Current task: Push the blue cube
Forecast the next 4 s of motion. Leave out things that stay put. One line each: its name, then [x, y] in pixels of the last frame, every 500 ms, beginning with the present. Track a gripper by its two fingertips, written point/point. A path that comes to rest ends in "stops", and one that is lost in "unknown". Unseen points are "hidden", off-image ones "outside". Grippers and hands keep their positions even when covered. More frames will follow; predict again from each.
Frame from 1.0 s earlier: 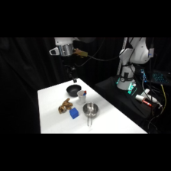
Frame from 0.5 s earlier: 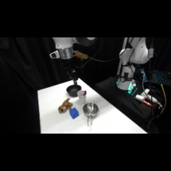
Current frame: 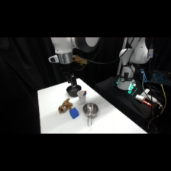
black robot gripper: [74, 88]/[72, 84] [73, 92]/[72, 90] [72, 95]/[71, 94] [73, 101]/[72, 100] [75, 107]/[74, 106] [75, 112]/[75, 111] [75, 113]/[75, 112] [75, 110]/[74, 109] [75, 106]/[75, 105]

